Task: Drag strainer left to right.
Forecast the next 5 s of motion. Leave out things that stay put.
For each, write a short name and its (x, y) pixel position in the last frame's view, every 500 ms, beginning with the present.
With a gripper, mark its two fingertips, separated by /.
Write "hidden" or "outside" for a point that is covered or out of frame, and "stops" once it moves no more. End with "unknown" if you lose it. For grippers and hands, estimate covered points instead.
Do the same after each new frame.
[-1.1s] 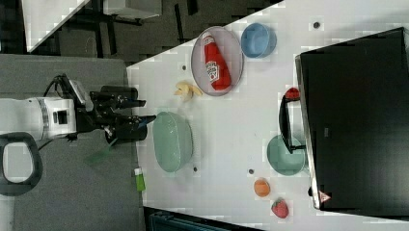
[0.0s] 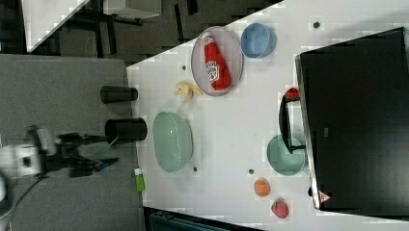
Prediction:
green oval strainer: (173, 142) (173, 142) (173, 142) (174, 142) (174, 142) (180, 141) (190, 141) (202, 142) (214, 137) (228, 132) (240, 134)
black robot gripper: (110, 138)/(119, 160) (131, 139)/(137, 160) (150, 138)/(155, 160) (164, 133)/(168, 157) (177, 129)/(181, 154) (184, 128)/(187, 154) (195, 127)/(197, 154) (207, 126)/(210, 154) (224, 120)/(226, 150) (241, 114)/(243, 145) (256, 116)/(258, 148)

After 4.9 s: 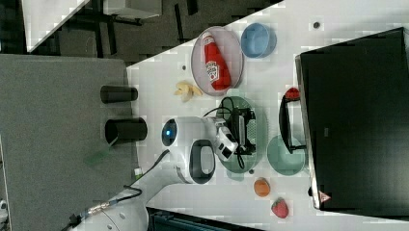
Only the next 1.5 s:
black robot gripper: (255, 116)/(256, 148) (227, 115)/(231, 147) (184, 115)/(191, 147) (145, 115)/(156, 147)

